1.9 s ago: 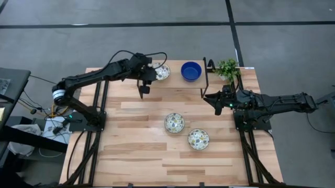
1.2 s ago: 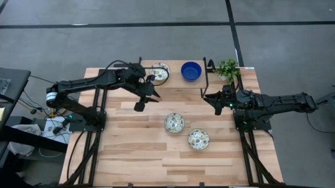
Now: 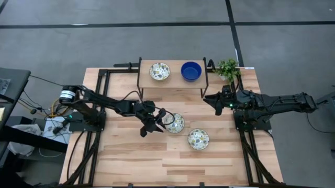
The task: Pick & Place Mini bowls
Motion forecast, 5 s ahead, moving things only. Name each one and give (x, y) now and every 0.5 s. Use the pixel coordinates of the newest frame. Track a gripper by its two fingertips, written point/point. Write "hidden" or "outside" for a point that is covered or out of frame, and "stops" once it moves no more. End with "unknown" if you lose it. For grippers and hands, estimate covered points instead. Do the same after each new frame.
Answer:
patterned mini bowl: (174, 123) (174, 123) (174, 123) (174, 123) (174, 123) (173, 121) (171, 116) (169, 106) (166, 97) (159, 84) (159, 80)
robot's left gripper: (166, 129)/(163, 132) (170, 129)/(167, 132) (169, 129)/(167, 131) (169, 127)/(167, 130) (169, 128)/(167, 131) (170, 128)/(168, 129) (170, 127)/(169, 128) (171, 121)/(170, 121) (169, 107)/(169, 108) (162, 94)/(162, 94) (161, 87)/(161, 87)

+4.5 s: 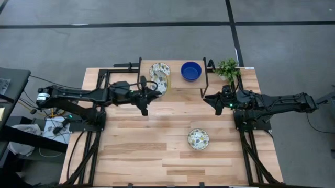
patterned mini bowl: (159, 84) (159, 80) (156, 69) (153, 57) (156, 56) (158, 60) (158, 65) (159, 67) stops
robot's left gripper: (162, 94)/(162, 94) (161, 87)/(161, 87) (160, 81)/(159, 81) (153, 59)/(153, 60) (155, 67)/(154, 67) (155, 69)/(155, 69) (157, 75)/(157, 75) stops

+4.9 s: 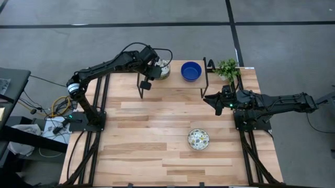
robot's left gripper: (159, 76)/(158, 77) (159, 77)/(158, 78) (159, 75)/(158, 77) (158, 71)/(157, 73) (157, 70)/(157, 73) (159, 76)/(159, 79) (146, 88)/(146, 91) (135, 96)/(136, 98) (130, 104)/(131, 106) (129, 108)/(129, 110) (128, 108)/(128, 110)
robot's right gripper: (203, 99)/(204, 97) (203, 99)/(204, 97) (203, 99)/(204, 97) (203, 99)/(204, 97) (203, 99)/(204, 97) (203, 99)/(204, 97) (203, 99)/(204, 97) (203, 98)/(204, 97) (203, 110)/(203, 108) (207, 123)/(206, 120) (205, 129)/(205, 127)

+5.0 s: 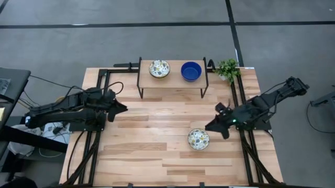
robot's right gripper: (205, 129)/(205, 127) (210, 147)/(212, 145) (205, 151)/(205, 148) (201, 150)/(201, 147) (203, 149)/(202, 146) (202, 154)/(201, 150) (204, 155)/(202, 152) (204, 154)/(203, 151) (205, 156)/(204, 153) (204, 154)/(203, 150) (202, 149)/(201, 146)

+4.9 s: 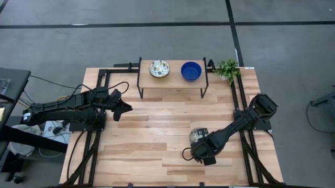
patterned mini bowl: (200, 138) (199, 136) (187, 132) (178, 107) (169, 82) (159, 56) (158, 57) (159, 63) (159, 66) stops
robot's right gripper: (202, 149)/(201, 146) (200, 145)/(200, 145) (189, 142)/(189, 142) (178, 125)/(178, 125) (161, 98)/(161, 98) (161, 69)/(161, 69) (162, 64)/(162, 64) (163, 72)/(163, 72) (164, 74)/(163, 74) stops

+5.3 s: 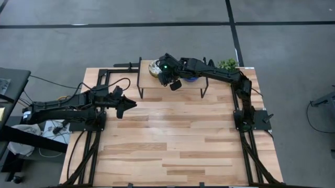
robot's left gripper: (137, 103)/(137, 105) (137, 103)/(137, 105) (137, 103)/(137, 104) (137, 101)/(137, 102) (133, 98)/(133, 100) (131, 99)/(130, 101) (131, 99)/(130, 101) (131, 102)/(131, 104) (129, 105)/(129, 107) (131, 107)/(131, 110) (131, 107)/(131, 110)
robot's right gripper: (164, 75)/(162, 70) (164, 76)/(160, 69) (168, 65)/(166, 58) (183, 72)/(184, 64) (199, 93)/(197, 86) (205, 100)/(204, 94) (216, 104)/(214, 98) (221, 104)/(219, 99) (215, 106)/(214, 101) (209, 109)/(209, 104) (209, 109)/(209, 104)

